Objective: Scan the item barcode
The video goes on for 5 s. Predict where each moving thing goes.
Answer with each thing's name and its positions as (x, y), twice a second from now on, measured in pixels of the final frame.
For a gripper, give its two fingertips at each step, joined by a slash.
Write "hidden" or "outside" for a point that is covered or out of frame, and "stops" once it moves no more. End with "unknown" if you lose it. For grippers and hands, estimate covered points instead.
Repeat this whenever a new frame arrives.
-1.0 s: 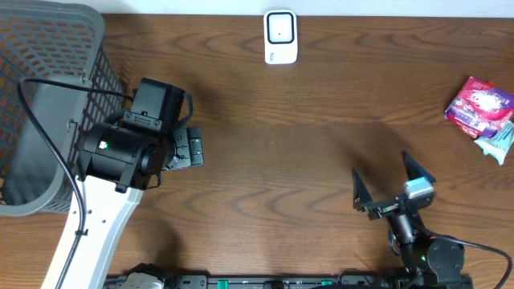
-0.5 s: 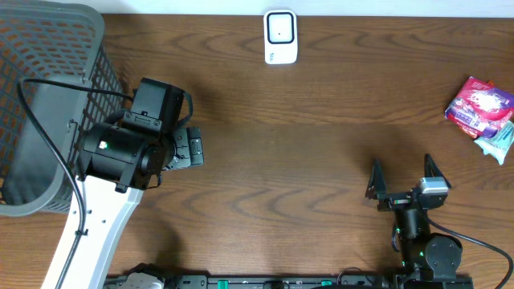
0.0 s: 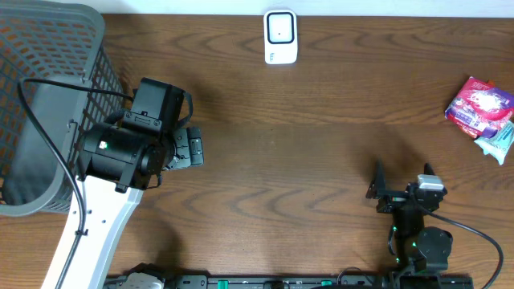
left gripper: (165, 138)/(191, 144) (165, 138)/(191, 144) (165, 138)/(191, 144) (165, 138)/(191, 144) (165, 138)/(191, 144) (162, 139)/(190, 145) (153, 148)/(190, 152) (138, 166)/(187, 165) (137, 164)/(184, 165) (137, 157)/(185, 162) (135, 159)/(182, 162)

